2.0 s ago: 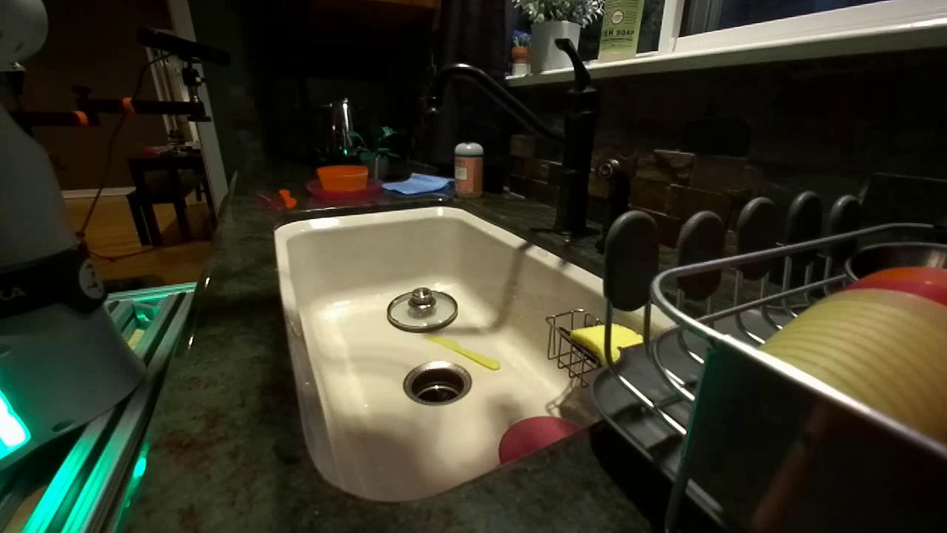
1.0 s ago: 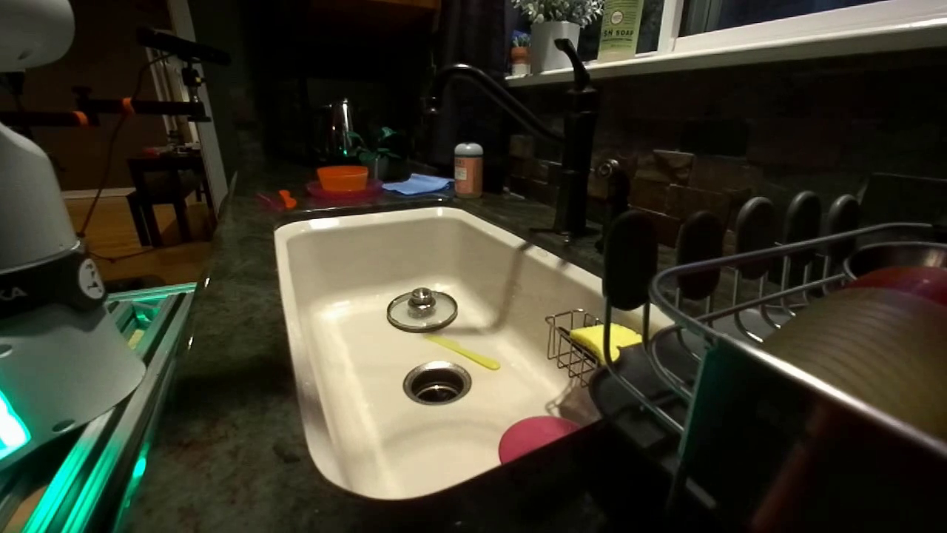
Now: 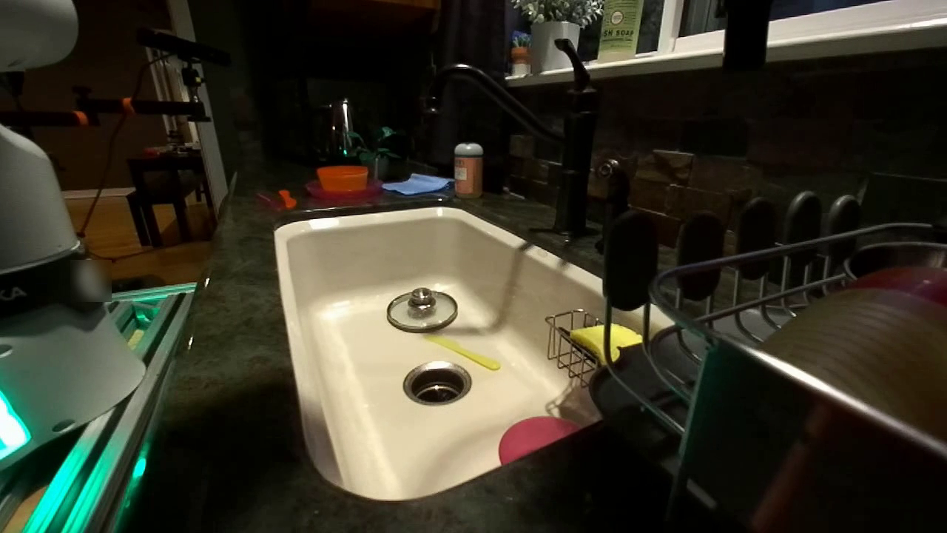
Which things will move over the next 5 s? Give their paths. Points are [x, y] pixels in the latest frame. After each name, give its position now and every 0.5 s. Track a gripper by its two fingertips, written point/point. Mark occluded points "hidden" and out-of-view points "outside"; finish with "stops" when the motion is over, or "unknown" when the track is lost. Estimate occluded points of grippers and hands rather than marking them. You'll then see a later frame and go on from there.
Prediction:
yellow translucent cup: [858, 397] [858, 397] [858, 397] [858, 397] [858, 397] [858, 397] [858, 397] [858, 397] [857, 393] [853, 378] [853, 354]
pink plastic cup: [891, 355] [891, 355] [891, 355] [891, 355] [891, 355] [891, 355] [891, 355] [891, 355] [887, 351] [880, 329] [879, 301]
orange plastic cup: [914, 326] [914, 326] [914, 326] [914, 326] [914, 326] [914, 326] [914, 326] [914, 326] [910, 321] [902, 296] [901, 264]
gripper: outside/[755, 64] outside/[844, 112] outside/[936, 149] outside outside outside outside outside outside/[925, 316] outside outside

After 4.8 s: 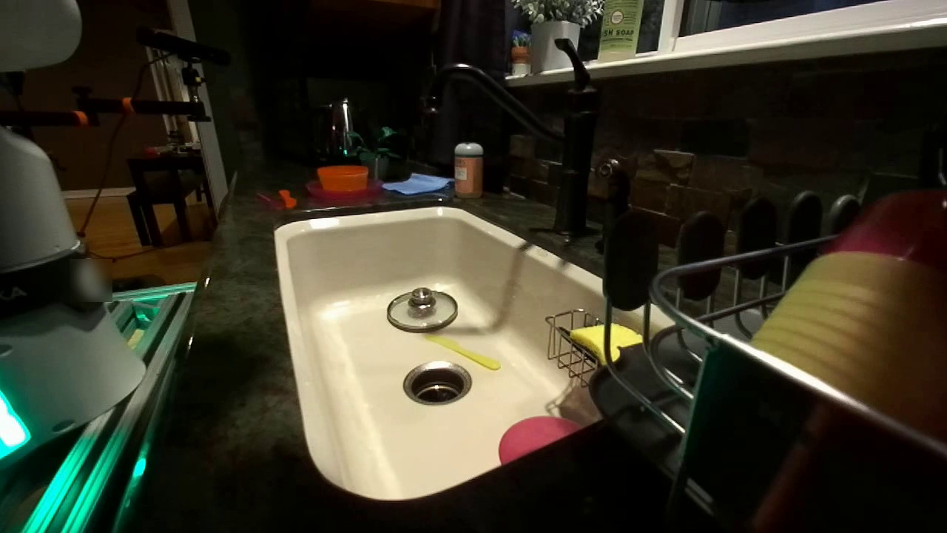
yellow translucent cup: [851, 367] [856, 335] [861, 303] [762, 180] [663, 56] [551, 88] [542, 92] [545, 138] [505, 217] [473, 264] [470, 276]
pink plastic cup: [876, 314] [884, 282] [892, 250] [782, 143] [672, 36] [558, 62] [549, 66] [547, 112] [506, 198] [476, 249] [472, 261]
orange plastic cup: [898, 278] [906, 244] [913, 209] [796, 113] [679, 18] [563, 45] [554, 50] [549, 93] [508, 180] [478, 233] [473, 247]
gripper: outside outside outside outside outside [578, 16]/[575, 23] [573, 17]/[570, 23] [577, 81]/[572, 84] [526, 179]/[522, 180] [498, 232]/[494, 231] [496, 240]/[492, 239]

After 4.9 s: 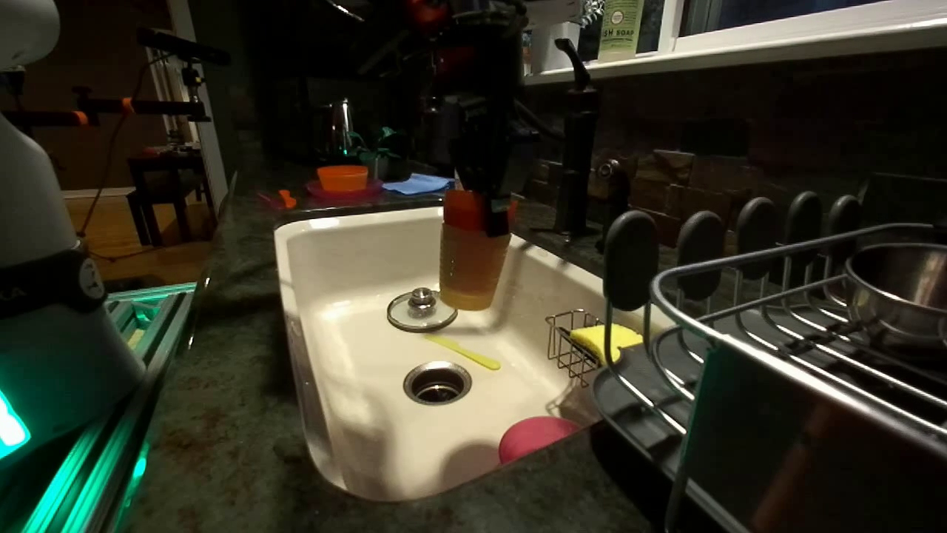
yellow translucent cup: [472, 268] [467, 296] [484, 323] [477, 356] [487, 367] [481, 381] [490, 389] [487, 398] [487, 398] [490, 393] [493, 388]
pink plastic cup: [473, 253] [469, 283] [484, 311] [479, 344] [487, 355] [481, 371] [490, 379] [487, 386] [487, 386] [491, 381] [495, 376]
orange plastic cup: [475, 238] [470, 270] [484, 298] [479, 330] [487, 342] [481, 357] [490, 364] [487, 372] [487, 372] [491, 367] [496, 362]
gripper: [498, 237]/[494, 236] [492, 269]/[487, 268] [507, 296]/[502, 295] [499, 333]/[495, 331] [509, 344]/[505, 342] [504, 359]/[500, 357] [513, 366]/[508, 364] [518, 376]/[505, 369] [535, 380]/[496, 357] [535, 363]/[491, 338] [525, 360]/[504, 347]

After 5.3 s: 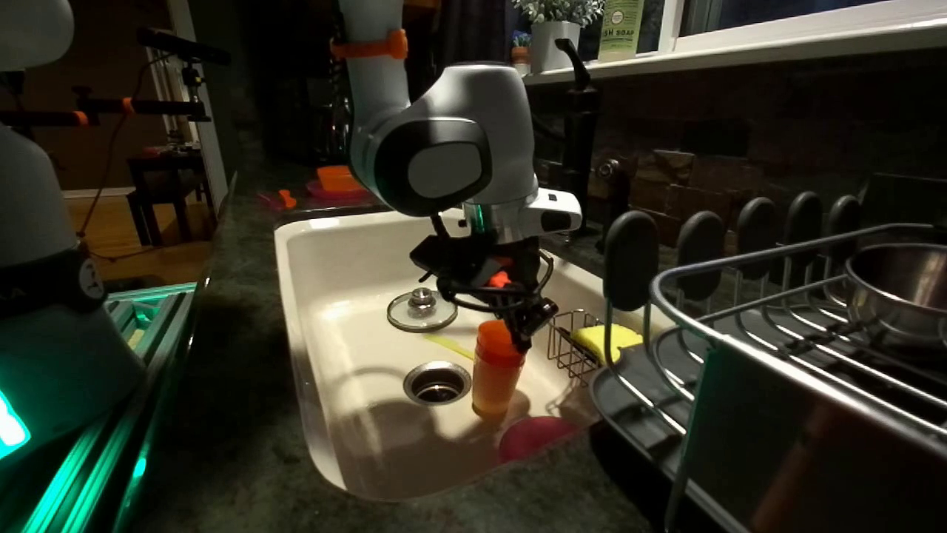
yellow translucent cup: [496, 385] [495, 373] [491, 361] [487, 376] stops
pink plastic cup: [497, 373] [496, 362] [493, 349] [487, 364] [484, 363] [484, 363] [484, 363] [484, 363] hidden [484, 363] [484, 363]
orange plastic cup: [499, 358] [497, 347] [494, 333] [490, 328] [493, 312] [493, 303] [497, 316] [501, 331] [485, 366] [473, 381] [473, 392]
gripper: [524, 349]/[520, 347] [530, 336]/[528, 335] [515, 319]/[514, 318] [512, 313]/[510, 312] [516, 296]/[514, 295] [515, 282]/[513, 282] [538, 280]/[536, 279] [524, 316]/[522, 314] [509, 351]/[507, 350] [497, 372]/[495, 370] [504, 381]/[501, 379]

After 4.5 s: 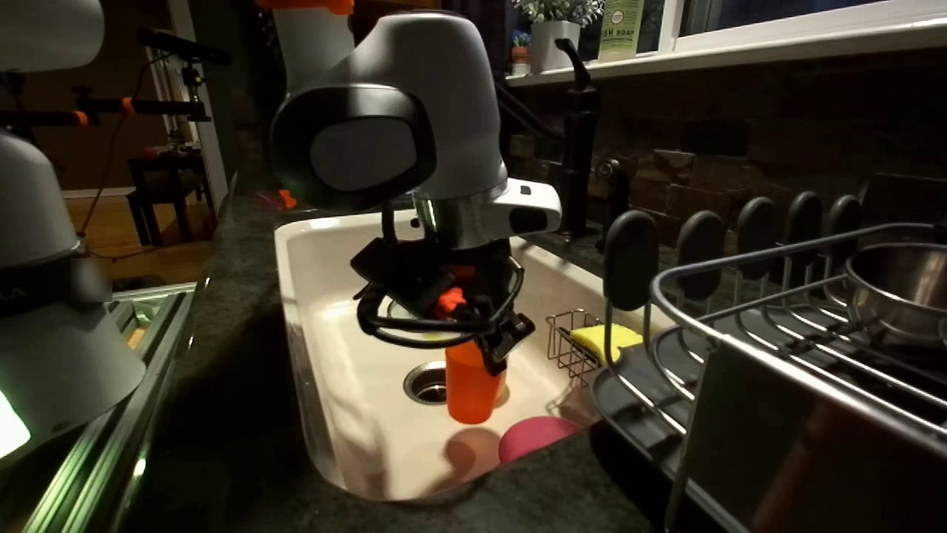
orange plastic cup: [473, 381] [473, 392] [472, 403] [465, 414] [464, 422] stops
gripper: [497, 370]/[495, 369] [504, 381]/[502, 380] [496, 388]/[494, 387] [487, 400]/[485, 399] [500, 412]/[478, 397] [528, 389]/[478, 361] [510, 351]/[469, 321] [515, 354]/[478, 321] [512, 358]/[481, 323] [508, 359]/[487, 332] [501, 360]/[496, 354]

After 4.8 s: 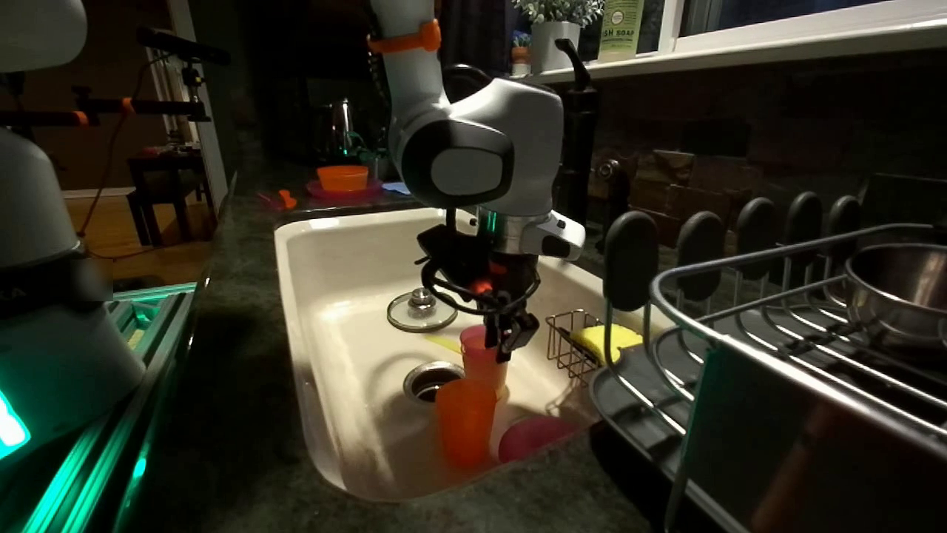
yellow translucent cup: [484, 378] [487, 371] [490, 364] [487, 364] [493, 360] [503, 359] [500, 351] [512, 355] [517, 350] [523, 341] [525, 332]
pink plastic cup: [484, 361] [486, 353] [488, 345] [487, 346] [493, 343] [501, 343] [499, 335] [511, 339] [514, 334] [520, 325] [522, 315]
gripper: [504, 361]/[491, 345] [502, 355]/[501, 354] [504, 341]/[503, 340] [504, 344]/[503, 343] [509, 338]/[508, 337] [518, 334]/[516, 333] [513, 329]/[512, 328] [526, 332]/[524, 331] [530, 327]/[529, 325] [535, 319]/[533, 317] [539, 305]/[537, 304]

